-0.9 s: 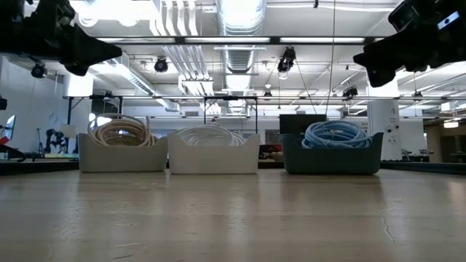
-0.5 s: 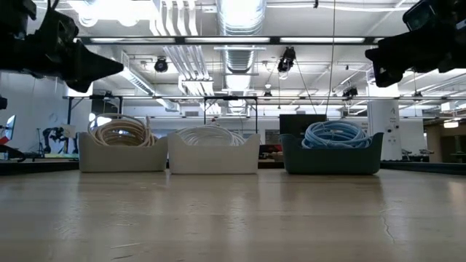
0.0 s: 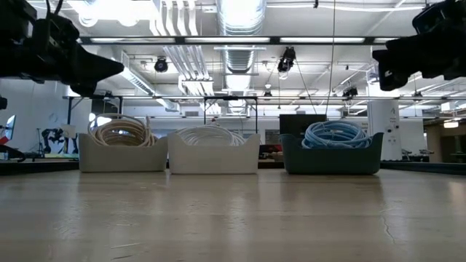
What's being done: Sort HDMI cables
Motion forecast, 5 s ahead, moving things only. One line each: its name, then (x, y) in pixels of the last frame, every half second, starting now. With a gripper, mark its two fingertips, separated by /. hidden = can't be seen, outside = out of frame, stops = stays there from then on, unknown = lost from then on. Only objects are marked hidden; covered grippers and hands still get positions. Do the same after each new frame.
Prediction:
robot's right gripper: (385, 46)/(374, 54) (393, 48)/(381, 56) (392, 52)/(380, 59) stops

